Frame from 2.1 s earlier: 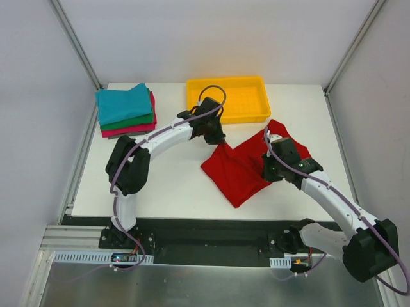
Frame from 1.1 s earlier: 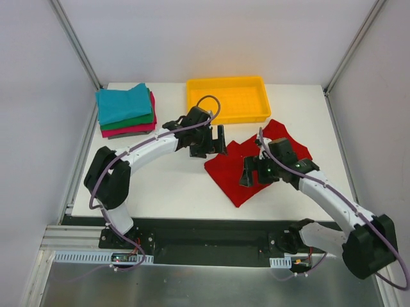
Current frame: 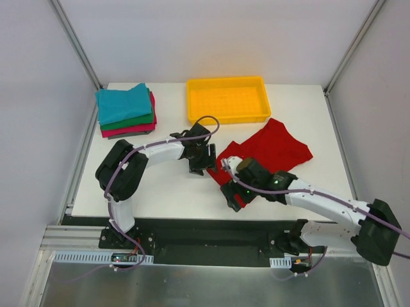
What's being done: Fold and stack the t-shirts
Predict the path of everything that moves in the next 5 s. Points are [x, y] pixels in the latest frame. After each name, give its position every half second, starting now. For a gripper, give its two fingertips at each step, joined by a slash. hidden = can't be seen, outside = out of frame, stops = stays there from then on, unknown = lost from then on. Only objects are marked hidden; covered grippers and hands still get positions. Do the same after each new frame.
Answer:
red t-shirt: [258, 162] [254, 163] [243, 168] [223, 182] [223, 182] [232, 178] [237, 176] [237, 175] [236, 175] [222, 181] [218, 184]
robot's left gripper: [205, 174]/[217, 172] [213, 172]/[213, 172] [196, 186]/[197, 186] [175, 195]/[176, 195] [193, 168]/[194, 167] [222, 149]/[222, 149] [233, 147]/[234, 147] [218, 145]/[240, 143] [225, 157]/[246, 157] [202, 181]/[223, 177] [185, 180]/[207, 175]
robot's right gripper: [229, 204]/[244, 190] [231, 212]/[241, 201] [232, 213]/[232, 213] [212, 228]/[212, 228] [227, 208]/[227, 208] [259, 189]/[259, 189] [269, 184]/[270, 184] [266, 182]/[289, 182] [241, 186]/[258, 187] [246, 175]/[264, 176] [253, 171]/[272, 170]

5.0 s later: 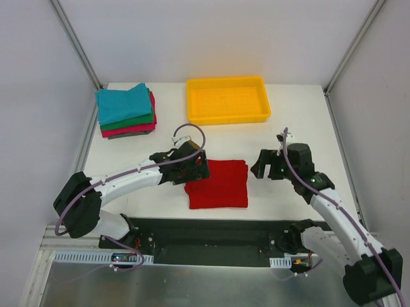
red t-shirt: [218, 184] [217, 183] [216, 181] [198, 169] [166, 140] [153, 116] [145, 96] [138, 81] [128, 82] [124, 93] [122, 95]
robot's left gripper: [187, 179]/[208, 175] [188, 182]/[206, 178] [202, 178]/[203, 178] [180, 160]/[182, 160] [148, 129]/[149, 129] [142, 103]/[143, 103] [140, 81]/[141, 81] [134, 69]/[135, 70] [120, 67]/[121, 67] [113, 81]/[114, 81] [108, 87]/[116, 89]
robot's right gripper: [252, 169]/[271, 168] [256, 185]/[276, 185] [258, 185]/[277, 184] [260, 185]/[279, 184] [261, 184]/[280, 183] [261, 183]/[281, 183] stops

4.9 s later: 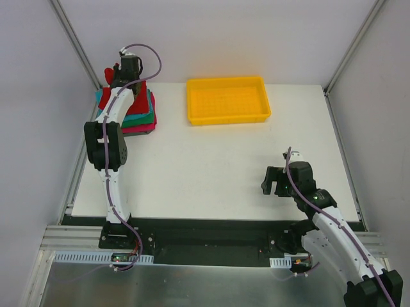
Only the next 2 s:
robot's left gripper: [111, 86]/[114, 87] [98, 85]/[119, 88] [113, 93]/[135, 92] [134, 110]/[155, 109] [125, 100]/[149, 95]

